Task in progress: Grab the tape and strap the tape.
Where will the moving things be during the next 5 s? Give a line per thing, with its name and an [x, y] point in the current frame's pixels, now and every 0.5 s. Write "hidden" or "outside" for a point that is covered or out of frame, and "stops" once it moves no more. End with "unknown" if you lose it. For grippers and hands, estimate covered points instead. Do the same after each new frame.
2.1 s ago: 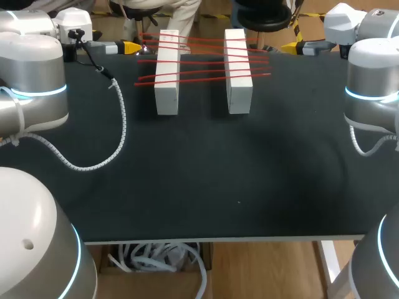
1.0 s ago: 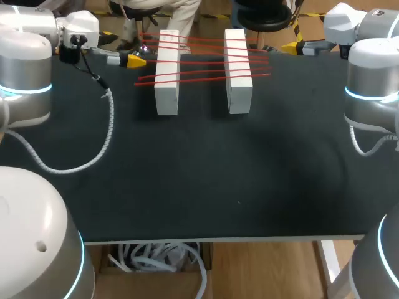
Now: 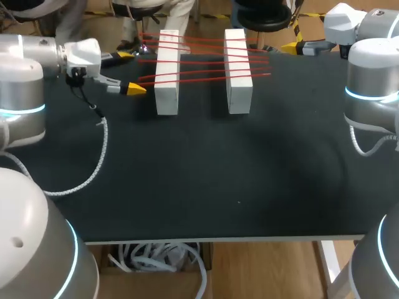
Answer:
red wire: [203, 80] [203, 80] [203, 80] [204, 79] [207, 77] [210, 75] [212, 73] [211, 72] [213, 65] [220, 54] [224, 47]
robot's left gripper: [137, 71] [136, 79] [136, 81] [135, 83] [137, 82] [142, 72] [147, 66] [147, 64] [151, 56] [156, 48] [161, 37]

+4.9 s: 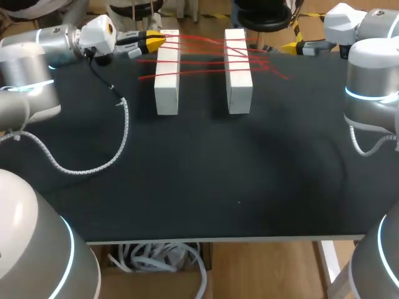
robot's right gripper: [303, 33] [303, 33] [311, 27] [321, 39] [330, 39] [331, 41] [326, 47] [326, 49] [327, 48] [332, 48] [329, 55]

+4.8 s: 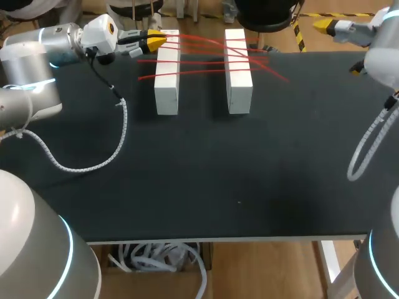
robot's right gripper: [333, 49] [323, 64] [316, 68] [303, 74] [293, 77] [296, 87] [291, 80] [292, 74] [294, 78] [287, 75] [282, 68]

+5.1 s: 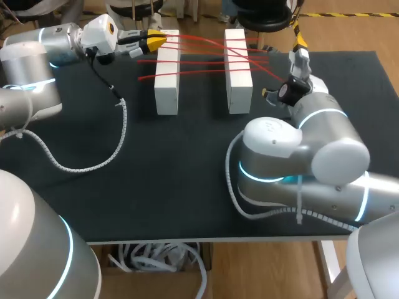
red wire: [225, 47] [225, 47] [225, 47] [226, 46] [228, 44] [229, 44] [229, 44] [229, 44] [230, 42] [231, 41] [231, 38]
robot's right gripper: [282, 65] [279, 58] [276, 53] [283, 52] [290, 52] [293, 55] [292, 56] [289, 55] [288, 56] [287, 58] [288, 51]

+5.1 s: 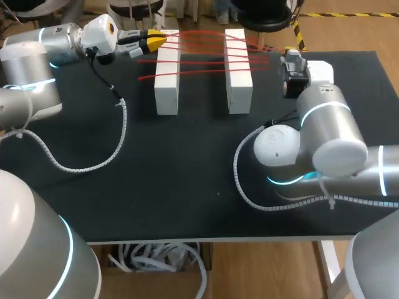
red wire: [231, 38] [232, 40] [232, 37] [232, 34] [233, 30] [235, 25] [236, 21] [239, 18] [243, 16] stops
robot's left gripper: [161, 36] [161, 36] [161, 36] [161, 36] [161, 36] [162, 40] [168, 31] [172, 25] [177, 23] [176, 23] [176, 12]
robot's right gripper: [288, 52] [289, 53] [290, 47] [287, 42] [284, 42] stops

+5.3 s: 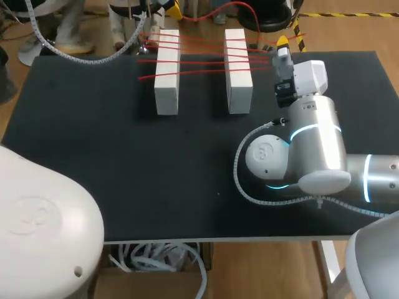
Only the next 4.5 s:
red wire: [244, 12] [244, 10] [243, 10] [243, 18] [243, 27] [243, 29] [243, 29] [241, 32] [237, 35] [231, 37]
robot's right gripper: [284, 42] [286, 36] [294, 24] [294, 10] outside outside outside outside [283, 1] outside

